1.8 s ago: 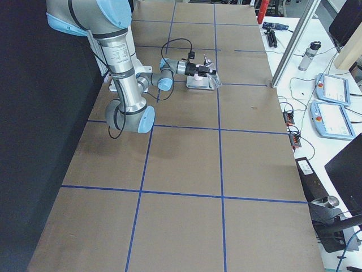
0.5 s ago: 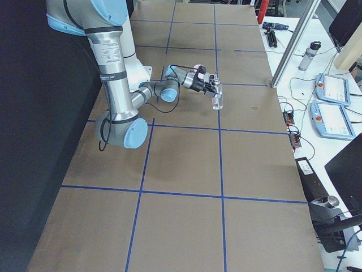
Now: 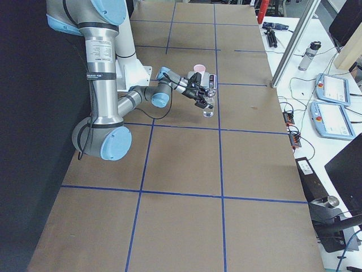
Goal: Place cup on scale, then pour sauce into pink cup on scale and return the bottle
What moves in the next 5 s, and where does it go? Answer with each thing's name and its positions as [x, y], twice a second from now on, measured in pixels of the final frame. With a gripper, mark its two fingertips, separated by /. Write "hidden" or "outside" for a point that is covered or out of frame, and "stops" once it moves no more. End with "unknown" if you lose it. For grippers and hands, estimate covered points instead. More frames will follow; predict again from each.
clear glass sauce bottle: [209, 103] [206, 109] [205, 112] [205, 114] [205, 117] [204, 118] stops
robot's right gripper: [213, 101]/[212, 109] [210, 108]/[209, 116] [209, 113]/[208, 120] [209, 114]/[208, 121] [209, 115]/[208, 122] [209, 115]/[208, 123] [208, 113]/[206, 123] [208, 113]/[206, 124] [205, 116]/[203, 126] [197, 110]/[195, 120] [183, 101]/[180, 109]

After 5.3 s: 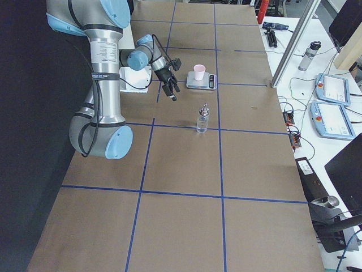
robot's left gripper: outside outside outside outside outside outside/[204, 2] stops
robot's right gripper: [179, 91]/[176, 99] [188, 90]/[188, 97] [202, 104]/[206, 112] [207, 122]/[215, 134] [208, 140]/[215, 157] [208, 162]/[215, 180] [208, 178]/[213, 196] [210, 174]/[215, 193] [206, 167]/[209, 186] stops

